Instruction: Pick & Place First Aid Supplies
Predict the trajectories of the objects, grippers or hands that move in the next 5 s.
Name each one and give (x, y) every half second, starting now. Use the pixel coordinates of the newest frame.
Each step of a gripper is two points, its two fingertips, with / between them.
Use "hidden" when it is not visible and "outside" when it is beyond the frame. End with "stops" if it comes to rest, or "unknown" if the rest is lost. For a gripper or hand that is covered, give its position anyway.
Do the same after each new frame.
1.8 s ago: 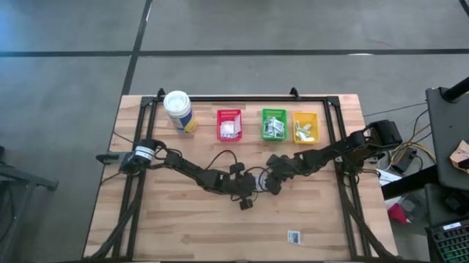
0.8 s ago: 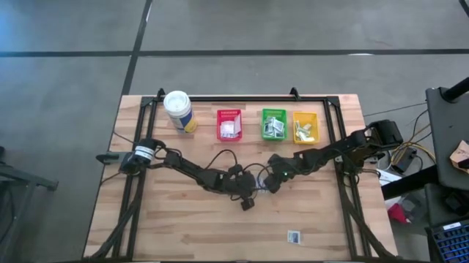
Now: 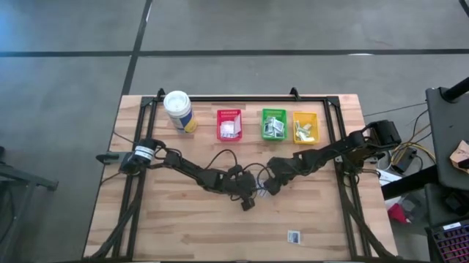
striped white bandage packet: (262, 188) (262, 188) (262, 188) (263, 188) (263, 188) (265, 187) (273, 177) (280, 165) (282, 153) (274, 143) (258, 130)
robot's left gripper: (253, 187)/(255, 190) (254, 187)/(255, 191) (255, 188)/(257, 192) (255, 190)/(256, 194) (255, 192)/(256, 196) (254, 190)/(255, 194) (253, 187)/(254, 191) (254, 189)/(254, 193) (250, 186)/(251, 190) (235, 165)/(236, 169) (224, 151)/(226, 155)
robot's right gripper: (268, 190)/(271, 188) (270, 189)/(272, 187) (268, 189)/(270, 187) (270, 187)/(271, 186) (271, 186)/(271, 186) (271, 184)/(271, 184) (276, 176)/(276, 176) (286, 163)/(286, 163) (291, 152)/(291, 152) (285, 142)/(285, 142) (266, 127)/(266, 127)

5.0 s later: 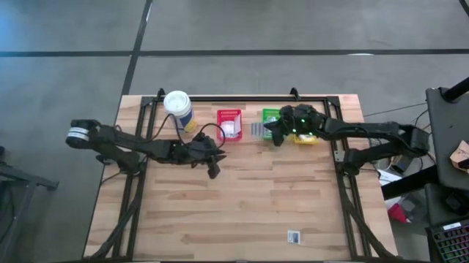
striped white bandage packet: (258, 130) (235, 123) (230, 127) (233, 129) stops
small square wipe packet: (294, 237) (294, 237) (294, 237) (294, 237) (294, 237) (294, 237) (294, 237) (294, 237) (294, 237) (294, 236) (289, 225)
robot's right gripper: (266, 127)/(266, 127) (243, 121)/(243, 121) (234, 121)/(234, 121) (235, 121)/(237, 119) (254, 144)/(255, 141) (276, 184)/(276, 181) (287, 214)/(287, 211) (295, 239)/(294, 237) (296, 239)/(296, 236) (296, 234)/(295, 232) (295, 225)/(295, 223)

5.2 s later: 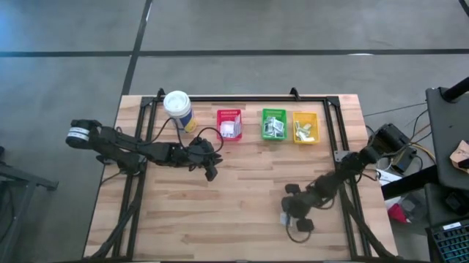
small square wipe packet: (287, 218) (281, 203) (279, 192) (279, 188) hidden hidden hidden hidden (279, 169) (275, 136) (273, 123)
robot's right gripper: (289, 216)/(288, 213) (282, 198)/(281, 196) (280, 185)/(280, 183) (279, 185)/(279, 182) (279, 194)/(279, 189) (279, 196)/(279, 191) (280, 195)/(280, 191) (281, 192)/(281, 192) (280, 175)/(280, 175) (278, 130)/(278, 130) (275, 122)/(275, 122)

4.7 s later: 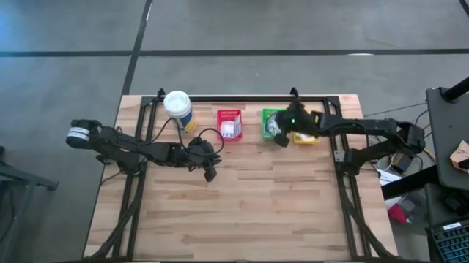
robot's left gripper: (219, 156)/(221, 159) (219, 156)/(221, 160) (219, 157)/(221, 161) (219, 161)/(220, 166) (211, 168)/(210, 173) (197, 164)/(196, 169) (193, 160)/(193, 165) (187, 158)/(187, 163) stops
robot's right gripper: (276, 123)/(276, 123) (275, 125)/(275, 125) (274, 124)/(276, 122) (274, 134)/(276, 129) (280, 143)/(280, 139) (294, 140)/(294, 137) (306, 140)/(306, 137) (302, 144)/(302, 142) (296, 147)/(296, 145) stops

